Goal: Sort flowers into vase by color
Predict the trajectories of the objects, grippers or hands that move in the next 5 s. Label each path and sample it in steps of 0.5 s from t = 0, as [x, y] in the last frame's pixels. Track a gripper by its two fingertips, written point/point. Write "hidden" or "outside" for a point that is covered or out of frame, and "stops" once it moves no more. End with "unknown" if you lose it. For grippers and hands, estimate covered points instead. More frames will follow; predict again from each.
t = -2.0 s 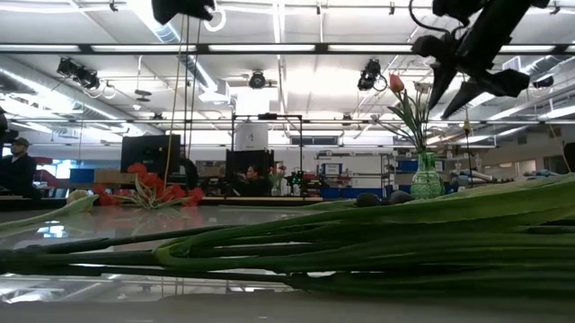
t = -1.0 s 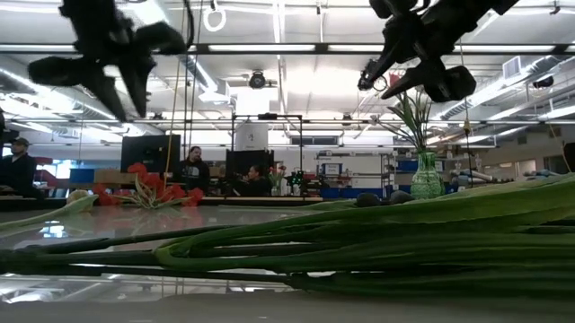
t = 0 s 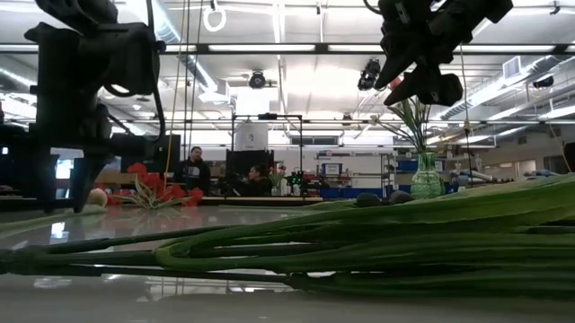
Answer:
pink tulip: [56, 214] [60, 214] [85, 209] [194, 133] [283, 68] [290, 54] [288, 55] [305, 49] [353, 40] [408, 48] [434, 65]
robot's left gripper: [51, 211]/[78, 212] [83, 212]/[95, 212] [121, 201]/[123, 201] [252, 114]/[252, 114] [297, 33]/[297, 32] [299, 22]/[299, 21] [299, 25]/[299, 24] [295, 32]/[298, 20] [232, 1]/outside outside outside
robot's right gripper: [380, 86]/[388, 102] [380, 85]/[389, 102] [380, 85]/[389, 101] [354, 44]/[359, 64] outside/[329, 17] [303, 2]/[304, 22] [294, 9]/[294, 19] [299, 19]/[299, 19] [352, 12]/[352, 12] [408, 26]/[408, 26] [433, 41]/[433, 41]

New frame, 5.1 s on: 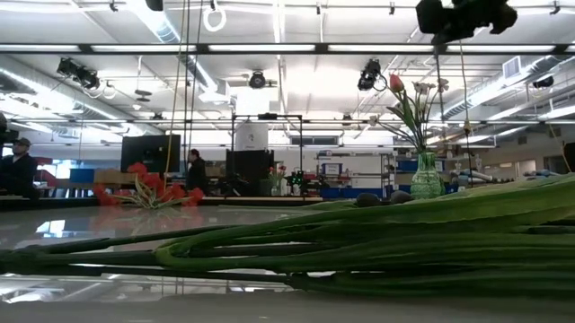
pink tulip: [438, 68] [425, 88] [426, 107] [425, 126] [426, 132] stops
robot's left gripper: outside outside outside outside outside outside outside [239, 4]/outside [251, 46]/outside [247, 27]/outside [289, 178]/[269, 155]
robot's right gripper: [433, 45]/[434, 45] [422, 61]/[422, 61] [420, 80]/[423, 80] [418, 84]/[430, 88] [412, 52]/[424, 62] [384, 38]/[395, 52] [365, 31]/[375, 50] outside/[412, 1] outside outside outside

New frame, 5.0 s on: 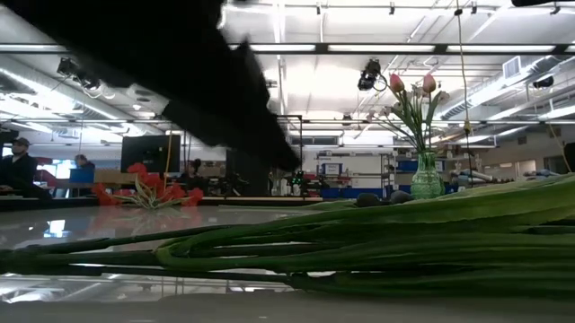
white flower bunch with long green leaves: [359, 246] [367, 246] [376, 244] [399, 100] [383, 36] [328, 13] [290, 5] [294, 7] [305, 10] [344, 15] [402, 32]
robot's left gripper: [289, 178]/[269, 155] [245, 269]/[211, 272] [224, 300]/[222, 301] [314, 112]/[314, 109] [331, 48]/[331, 46] [324, 16]/[324, 14] outside outside outside [320, 39]/[322, 27] [311, 60]/[315, 45]
robot's right gripper: outside outside outside outside outside outside outside outside outside [340, 11]/[340, 12] [403, 20]/[403, 20]

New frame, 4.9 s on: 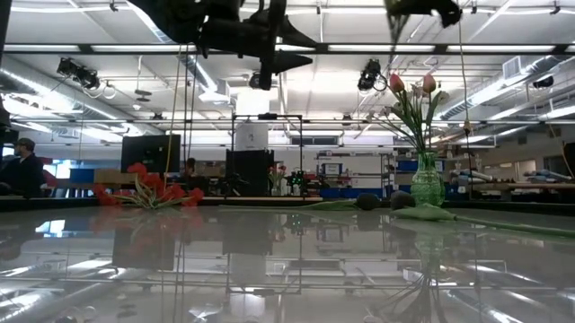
white flower bunch with long green leaves: [396, 27] [426, 53] [437, 69] [432, 79] [424, 93] [423, 111] [424, 119] stops
robot's left gripper: [312, 60]/[317, 45] [309, 62]/[314, 48] [304, 79]/[310, 65] [304, 81]/[310, 67] [290, 86]/[296, 73] [278, 91]/[284, 79] [272, 98]/[279, 86] [253, 116]/[259, 105] [247, 118]/[251, 107] [232, 124]/[235, 114] [232, 124]/[234, 115]
robot's right gripper: [389, 14]/[389, 14] [443, 50]/[444, 50] [437, 60]/[437, 61] [435, 63]/[435, 63] [419, 85]/[420, 85] [418, 103]/[426, 103] [434, 96]/[447, 99] [447, 82]/[461, 90] [427, 113]/[445, 124] [431, 174]/[450, 181] [436, 216]/[455, 220]

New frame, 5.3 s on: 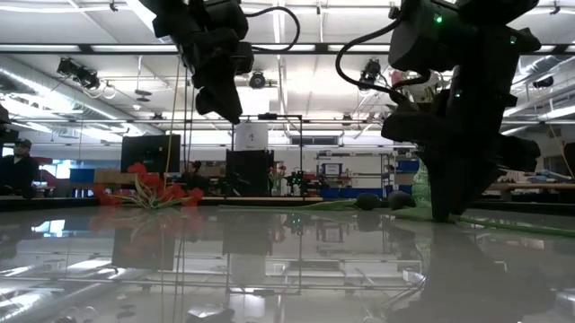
dark purple tulip: [469, 217] [447, 191] [413, 88] [408, 59] [402, 30] [393, 22] [404, 30] [449, 38] [491, 49] [521, 69] [551, 89]
robot's left gripper: [236, 123]/[239, 114] [233, 124]/[236, 114] [315, 37]/[318, 19] outside outside outside outside outside outside outside outside
robot's right gripper: [440, 216]/[450, 217] [401, 175]/[402, 175] [384, 63]/[384, 64] outside outside outside outside outside outside outside outside

